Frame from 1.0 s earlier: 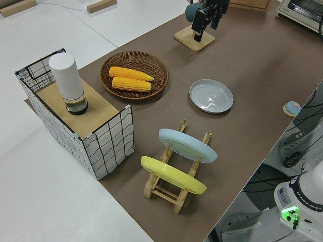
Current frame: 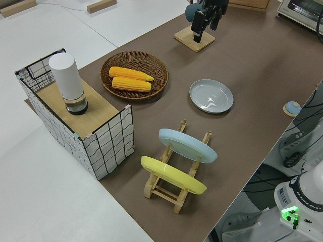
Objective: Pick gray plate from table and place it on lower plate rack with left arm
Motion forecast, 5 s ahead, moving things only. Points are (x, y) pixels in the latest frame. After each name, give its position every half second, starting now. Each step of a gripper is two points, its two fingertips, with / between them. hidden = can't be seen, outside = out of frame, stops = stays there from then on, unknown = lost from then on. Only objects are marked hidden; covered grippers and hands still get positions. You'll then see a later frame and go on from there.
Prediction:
gray plate: (211, 96) (211, 96) (211, 96) (211, 96) (211, 96) (211, 96) (211, 94) (210, 91) (210, 88) (214, 81) (220, 72)
black robot gripper: (197, 42)/(213, 29) (197, 65)/(212, 52) (197, 88)/(210, 74) (198, 104)/(210, 89) (200, 115)/(211, 100) (202, 116)/(208, 107) (204, 112)/(205, 108) (203, 105)/(205, 102) (203, 99)/(204, 95) (207, 89)/(208, 85) (212, 77)/(213, 73)

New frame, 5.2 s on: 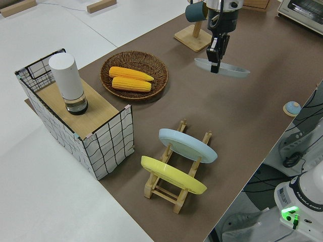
gray plate: (222, 68) (210, 81) (204, 94) (202, 105) (200, 114) (198, 117) (196, 121) (197, 122) stops
black robot gripper: (214, 72)/(216, 69) (204, 76)/(206, 72) (200, 85)/(202, 81) (200, 96)/(202, 92) (201, 105)/(202, 102) (199, 110)/(201, 106) (198, 114)/(199, 110) (197, 105)/(200, 101) (196, 93)/(202, 90) (196, 82)/(204, 78) (196, 66)/(208, 57)

